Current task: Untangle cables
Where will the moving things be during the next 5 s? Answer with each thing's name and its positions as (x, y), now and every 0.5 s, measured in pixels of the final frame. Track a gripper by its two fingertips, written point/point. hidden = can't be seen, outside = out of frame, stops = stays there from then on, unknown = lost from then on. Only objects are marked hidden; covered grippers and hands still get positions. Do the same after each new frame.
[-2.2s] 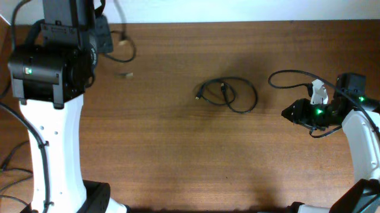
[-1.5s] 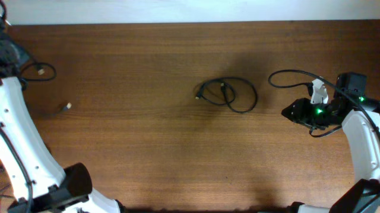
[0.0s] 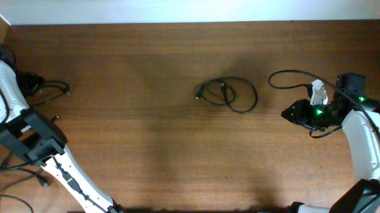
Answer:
coiled black cable: (227, 94) (227, 94) (227, 94) (227, 94) (227, 94) (227, 94) (218, 87) (202, 74) (186, 62) (117, 58) (79, 51)
robot's left gripper: (25, 112)/(42, 90) (17, 99)/(38, 78) (70, 50)/(101, 42) (162, 53)/(190, 60) (192, 82)/(215, 93) (200, 84)/(222, 95) (208, 91)/(212, 94) (210, 92)/(210, 92) (163, 71)/(164, 71) (98, 72)/(99, 71) (70, 74)/(71, 73)
robot's right gripper: (282, 114)/(290, 118) (282, 114)/(291, 118) (281, 114)/(291, 118) (286, 116)/(297, 121) stops

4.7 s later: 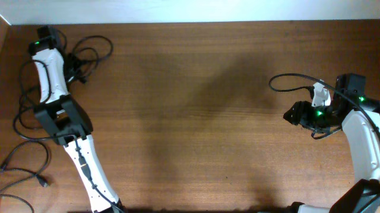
coiled black cable: (89, 57) (72, 47) stops
robot's left gripper: (79, 78)/(80, 77) (67, 66)/(68, 65) (61, 74)/(69, 52) (35, 61)/(51, 38) (84, 65)/(114, 58) (135, 66)/(164, 67) (151, 87)/(179, 90) (159, 93)/(186, 97) (159, 93)/(186, 97) (165, 72)/(190, 82) (158, 88)/(184, 104)
robot's right gripper: (285, 117)/(298, 122) (285, 116)/(299, 122) (284, 117)/(299, 122) (284, 116)/(299, 121) (285, 102)/(302, 108) (283, 102)/(307, 110) stops

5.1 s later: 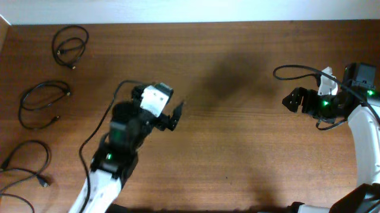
robot's left gripper: (155, 85)/(183, 102) (126, 91)/(160, 105) (104, 103)/(142, 112) (103, 117)/(139, 123) (109, 127)/(141, 132) (105, 129)/(137, 131) stops
robot's right gripper: (284, 102)/(308, 110) (284, 102)/(308, 110) (284, 102)/(308, 110) (284, 102)/(308, 110) (284, 102)/(308, 110) (284, 102)/(308, 110) (284, 102)/(308, 110) (284, 102)/(308, 110) (284, 101)/(308, 110) (287, 93)/(314, 98) (255, 89)/(283, 81)

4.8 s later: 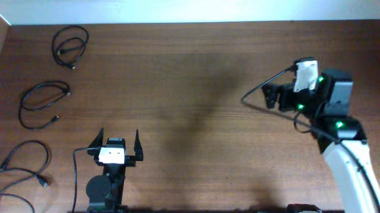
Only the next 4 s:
robot's right gripper: (263, 85)/(291, 81) (257, 103)/(287, 94) (262, 123)/(292, 116) (272, 130)/(303, 127) (280, 127)/(312, 128) stops

